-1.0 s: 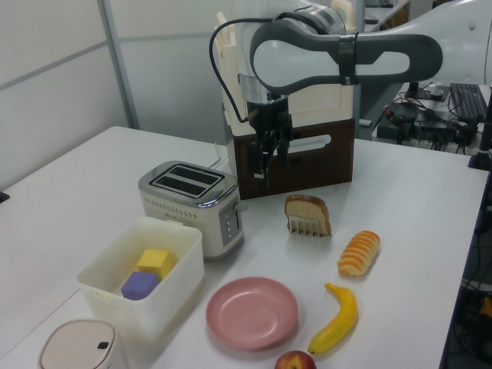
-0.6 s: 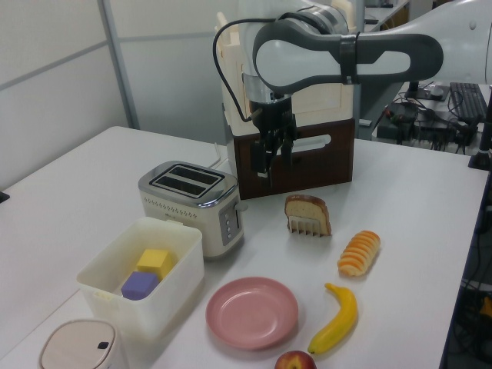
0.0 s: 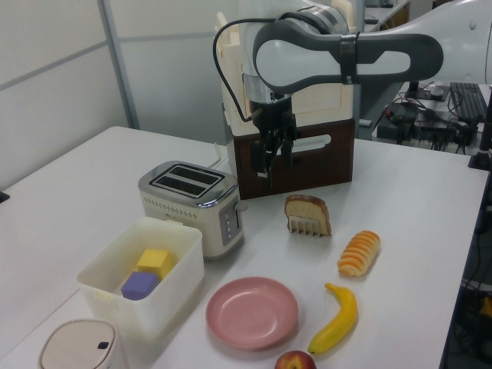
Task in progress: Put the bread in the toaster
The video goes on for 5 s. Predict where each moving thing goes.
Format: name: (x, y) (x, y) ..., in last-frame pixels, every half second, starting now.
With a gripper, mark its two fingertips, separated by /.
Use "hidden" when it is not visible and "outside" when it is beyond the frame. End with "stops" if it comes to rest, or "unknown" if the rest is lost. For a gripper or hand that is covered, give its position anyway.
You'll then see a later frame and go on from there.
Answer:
slice of bread: (308, 214) (308, 214) (308, 214) (308, 214) (308, 214) (308, 214) (308, 214) (308, 214) (301, 198) (269, 150) (229, 126)
gripper: (286, 164)/(267, 184) (286, 164)/(267, 184) (286, 164)/(267, 184) (286, 164)/(267, 185) (285, 172)/(266, 193) (298, 155)/(282, 176) (304, 171)/(291, 194) (305, 193)/(297, 213) (306, 181)/(305, 184) (276, 132)/(274, 134) (240, 113)/(238, 114)

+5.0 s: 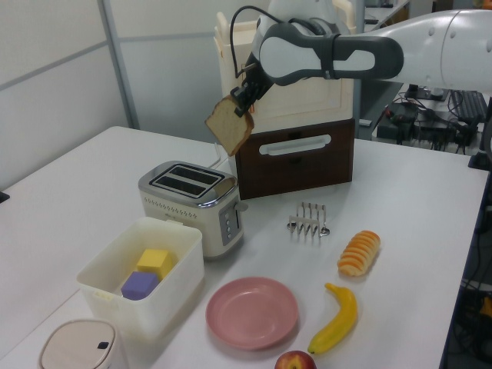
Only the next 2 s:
slice of bread: (230, 125) (209, 152) (201, 164) (194, 178) (194, 178)
gripper: (241, 112)/(239, 114) (219, 140)/(216, 141) (211, 153)/(206, 156) (220, 144)/(193, 154) (259, 158)/(233, 173)

